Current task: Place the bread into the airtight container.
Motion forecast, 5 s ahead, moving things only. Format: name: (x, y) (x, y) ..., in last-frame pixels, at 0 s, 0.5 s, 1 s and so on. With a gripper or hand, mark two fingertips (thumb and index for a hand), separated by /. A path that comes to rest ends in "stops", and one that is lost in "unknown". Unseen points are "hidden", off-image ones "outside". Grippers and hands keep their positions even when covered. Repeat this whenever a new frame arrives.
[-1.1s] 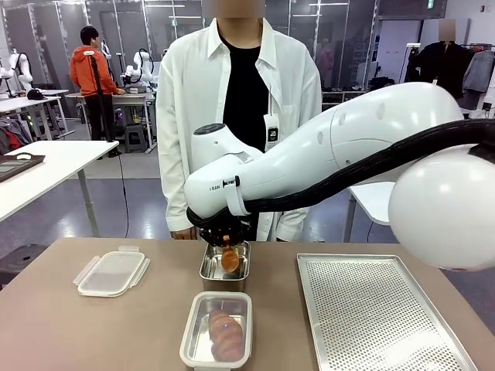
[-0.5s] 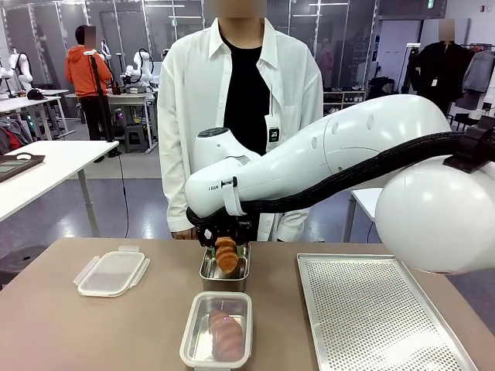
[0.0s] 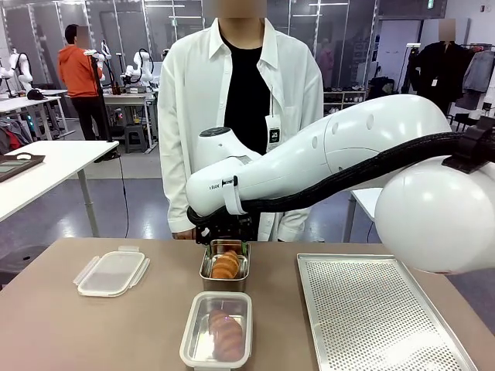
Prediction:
clear plastic lid with clips: (112, 273) (112, 273) (112, 273) (112, 273) (112, 273) (112, 273) (133, 257) (189, 238) (226, 247) (226, 254) (225, 260)
human hand on the left: (196, 242)/(190, 248) (196, 242)/(190, 248) (195, 242)/(190, 248) (195, 242)/(190, 248) (195, 241)/(189, 247) (159, 246)/(148, 250) (147, 247)/(136, 248) (171, 220)/(162, 229) (206, 241)/(195, 255) (207, 249)/(195, 264) (207, 257)/(196, 273)
human hand on the right: (276, 247)/(281, 256) (276, 247)/(281, 256) (276, 247)/(281, 256) (276, 247)/(281, 256) (275, 247)/(280, 256) (258, 239)/(260, 247) (226, 222)/(226, 236) (224, 221)/(230, 237) (244, 239)/(259, 250) (242, 245)/(256, 258) (241, 250)/(253, 267)
robot's right gripper: (243, 251)/(212, 253) (243, 251)/(212, 253) (243, 251)/(212, 253) (243, 251)/(212, 253) (263, 227)/(230, 230) (326, 182)/(293, 186) (407, 139)/(379, 148) (476, 129)/(441, 139) (482, 141)/(442, 148) (484, 135)/(444, 143) (484, 135)/(444, 143)

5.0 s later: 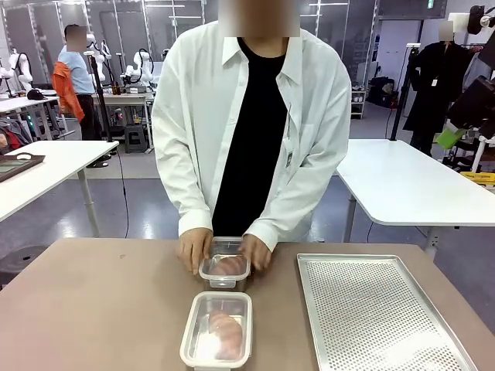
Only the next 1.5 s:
human hand on the left: (207, 257)/(196, 273) (231, 281)/(225, 290) (179, 234)/(175, 245) (183, 236)/(178, 243)
human hand on the right: (241, 250)/(253, 267) (228, 244)/(228, 254) (251, 200)/(264, 213) (274, 213)/(280, 223)

